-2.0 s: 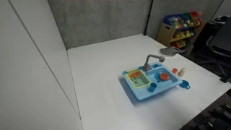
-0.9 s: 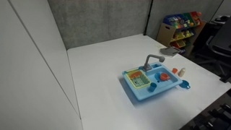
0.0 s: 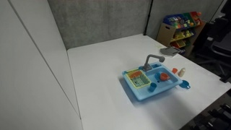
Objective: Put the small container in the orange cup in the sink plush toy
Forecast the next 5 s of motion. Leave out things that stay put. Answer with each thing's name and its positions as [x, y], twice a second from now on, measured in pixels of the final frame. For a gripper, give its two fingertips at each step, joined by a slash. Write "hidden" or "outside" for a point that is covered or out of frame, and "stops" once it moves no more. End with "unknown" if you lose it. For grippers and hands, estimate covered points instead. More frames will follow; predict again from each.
gripper: [218, 42]/[207, 46] [208, 46]/[196, 48] [200, 47]/[189, 48] [201, 47]/[188, 47] [198, 48]/[185, 47] [192, 50]/[179, 49] [189, 55]/[177, 53] [190, 59]/[178, 58] [190, 60]/[178, 59] [193, 60]/[181, 58] [197, 65]/[185, 63]

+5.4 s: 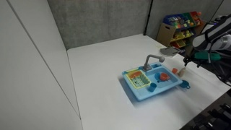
small cream bottle: [182, 73] [182, 73] [182, 73] [182, 73] [182, 72] [184, 70] [187, 69] [188, 69] [187, 68] [184, 64] [181, 65]
gripper: [198, 67]/[186, 66] [195, 68]/[184, 68] [193, 70]/[182, 70] [187, 69]/[182, 69] [185, 68]/[182, 68] [187, 67]/[185, 67] [191, 65]/[188, 65] [192, 65]/[189, 65] [190, 64]/[188, 64] [187, 59]/[185, 59] [184, 59]/[182, 60]

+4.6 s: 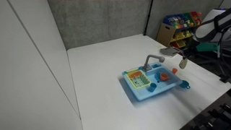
small cream bottle: [183, 64] [181, 65] [182, 67] [181, 69] [178, 69] [174, 69] [171, 67] [168, 68] [167, 70] [166, 71] [166, 72]
gripper: [186, 59]/[184, 59] [184, 60]/[182, 60] [185, 63]/[183, 64] [185, 64]/[183, 65] [182, 65]/[180, 66] [176, 64]/[174, 65] [173, 62]/[172, 63] [170, 62]/[169, 63] [169, 64]/[167, 65] [168, 66]/[166, 66] [168, 66]/[166, 67]

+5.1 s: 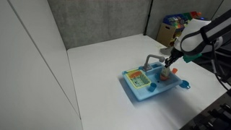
small cream bottle: [166, 72] [168, 75] [170, 77] stops
gripper: [168, 66]/[166, 67] [170, 65]/[165, 68] [172, 64]/[164, 68] [176, 62]/[168, 65] [184, 58]/[175, 61] [193, 57]/[183, 60] [202, 53]/[192, 56] [203, 53]/[192, 56] [207, 48]/[196, 51] [219, 41]/[208, 45] [224, 35]/[212, 38]

